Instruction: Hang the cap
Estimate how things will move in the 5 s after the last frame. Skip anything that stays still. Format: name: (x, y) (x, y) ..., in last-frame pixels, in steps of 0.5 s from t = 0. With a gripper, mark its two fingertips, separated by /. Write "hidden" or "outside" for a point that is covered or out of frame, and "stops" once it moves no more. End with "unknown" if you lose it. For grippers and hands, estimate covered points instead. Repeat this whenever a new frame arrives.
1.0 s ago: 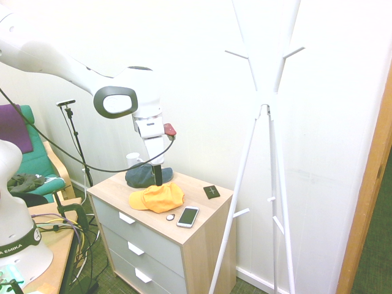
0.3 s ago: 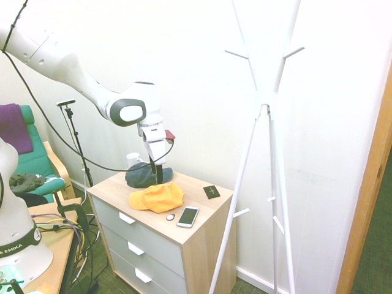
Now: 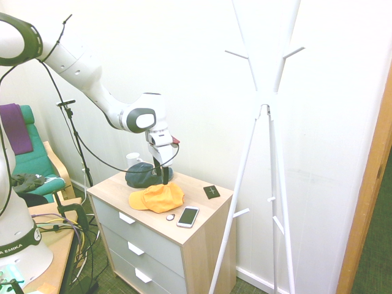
yellow baseball cap: (157, 198) (157, 198) (157, 198) (157, 198) (157, 198) (159, 199) (168, 193) (183, 165) (193, 122) (203, 80) (205, 50)
gripper: (165, 182)/(159, 175) (172, 187)/(165, 180) (172, 188)/(164, 182) (172, 189)/(164, 182) (169, 187)/(165, 184) (169, 186)/(167, 185) (170, 176)/(169, 176) (188, 151)/(187, 152) (191, 112)/(191, 113) (197, 57)/(197, 59) (195, 24)/(195, 27)

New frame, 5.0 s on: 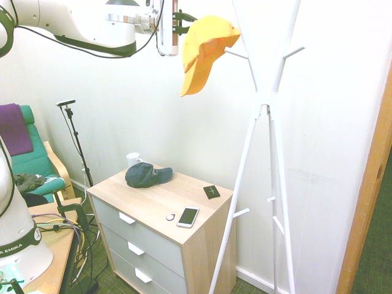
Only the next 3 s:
yellow baseball cap: (205, 50) (219, 58) (225, 80) (227, 83) (228, 86) (228, 89) (228, 91)
gripper: (195, 24)/(195, 27) (211, 29)/(211, 32) (213, 56)/(213, 59) (214, 55)/(213, 63) (216, 48)/(213, 70) (209, 56)/(203, 78) (196, 67)/(185, 76)

